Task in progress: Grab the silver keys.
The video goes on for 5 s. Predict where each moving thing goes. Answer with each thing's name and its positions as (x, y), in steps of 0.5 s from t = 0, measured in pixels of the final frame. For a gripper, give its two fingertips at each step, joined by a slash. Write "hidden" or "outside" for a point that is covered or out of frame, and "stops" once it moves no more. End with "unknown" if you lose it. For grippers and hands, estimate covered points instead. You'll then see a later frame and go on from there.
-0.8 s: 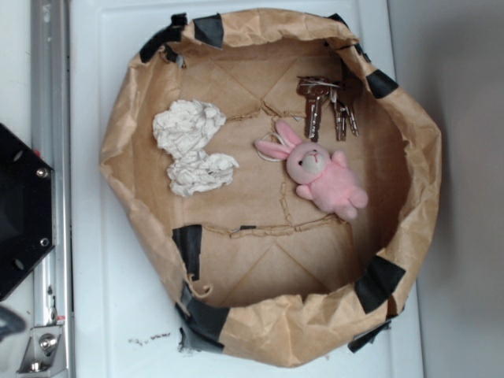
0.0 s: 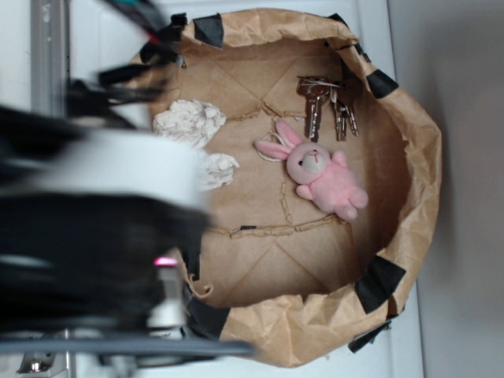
pink plush bunny: (321, 173) (321, 173) (321, 173) (321, 173) (321, 173) (321, 173) (321, 173) (321, 173) (323, 173) (330, 169) (336, 164)
robot's right gripper: (150, 201)/(152, 317) (281, 188)/(276, 283) (286, 138)/(280, 221) (286, 132)/(280, 214) (286, 132)/(281, 213) (299, 148)/(289, 221) (314, 129)/(299, 201) (310, 113)/(294, 184) (315, 103)/(302, 175) (324, 91)/(314, 162) (330, 77)/(324, 149)

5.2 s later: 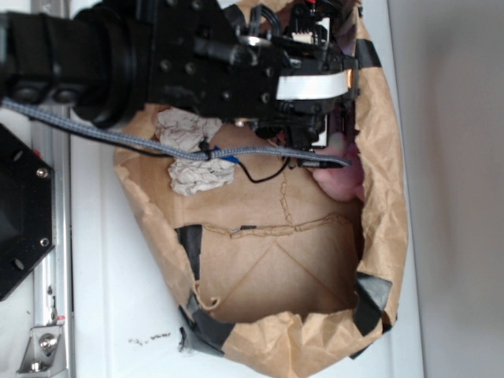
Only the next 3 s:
silver keys: (326, 105) (326, 105) (322, 106) (313, 111) hidden hidden hidden
pink plush bunny: (336, 162) (333, 166) (330, 169) (326, 174) (300, 179) (239, 179) (256, 185)
robot's right gripper: (330, 76)/(324, 148) (329, 83)/(322, 149) (327, 108)/(324, 137) (322, 116)/(320, 134) (264, 153)/(257, 174) (274, 168)/(268, 190) (280, 174)/(275, 197)

